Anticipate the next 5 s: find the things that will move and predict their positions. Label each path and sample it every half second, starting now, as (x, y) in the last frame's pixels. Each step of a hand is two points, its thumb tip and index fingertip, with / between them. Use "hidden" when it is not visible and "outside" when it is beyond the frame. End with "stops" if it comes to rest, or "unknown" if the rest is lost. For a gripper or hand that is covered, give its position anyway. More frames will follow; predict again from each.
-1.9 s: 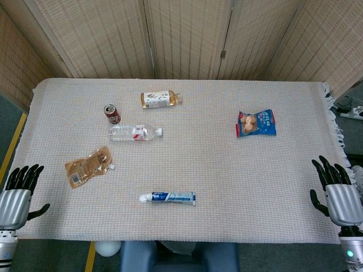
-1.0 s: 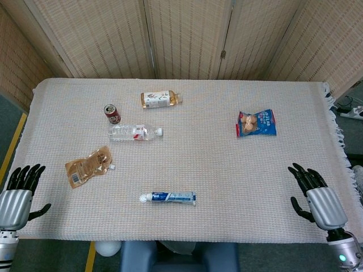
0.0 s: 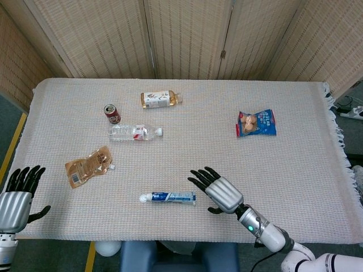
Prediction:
blue and white toothpaste tube: (168, 197) (168, 197) (166, 194) (166, 191) (165, 190) (165, 191) (165, 186) (163, 176) (160, 170) (156, 176) (156, 178)
left robot hand: (50, 206)/(45, 168) (50, 206)/(46, 168) (49, 206)/(45, 168) (49, 206)/(44, 168) (47, 207)/(43, 168) (47, 207)/(43, 169) (59, 201)/(56, 162) (93, 186)/(95, 147) (123, 183)/(129, 146) (136, 182)/(143, 145) (134, 180)/(141, 144)
right robot hand: (208, 209)/(188, 178) (188, 206)/(167, 179) (179, 198)/(161, 171) (174, 198)/(158, 175) (167, 194)/(158, 182) (167, 195)/(159, 186) (167, 191)/(160, 181) (168, 181)/(163, 170) (166, 176)/(161, 165) (161, 182)/(156, 171) (162, 185)/(157, 173)

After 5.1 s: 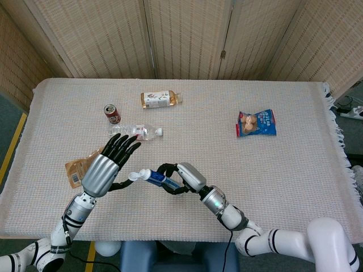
blue and white toothpaste tube: (157, 178) (159, 185) (157, 184) (149, 185) (143, 187) (142, 186) (141, 186) (146, 185) (171, 180) (181, 177) (185, 176)
left robot hand: (133, 179)/(141, 143) (135, 180)/(142, 143) (141, 190)/(141, 144) (142, 185)/(149, 145) (149, 183)/(155, 147) (151, 186)/(155, 151) (151, 188)/(156, 153) (146, 185)/(151, 150) (129, 176)/(132, 142) (111, 169)/(109, 136) (84, 171)/(77, 135)
right robot hand: (162, 185)/(158, 173) (161, 189)/(156, 179) (158, 189)/(153, 178) (152, 191)/(147, 180) (143, 192)/(140, 181) (143, 192)/(138, 181) (143, 193)/(137, 180) (147, 189)/(142, 179) (172, 183)/(168, 175) (196, 170)/(187, 155) (250, 164)/(239, 144)

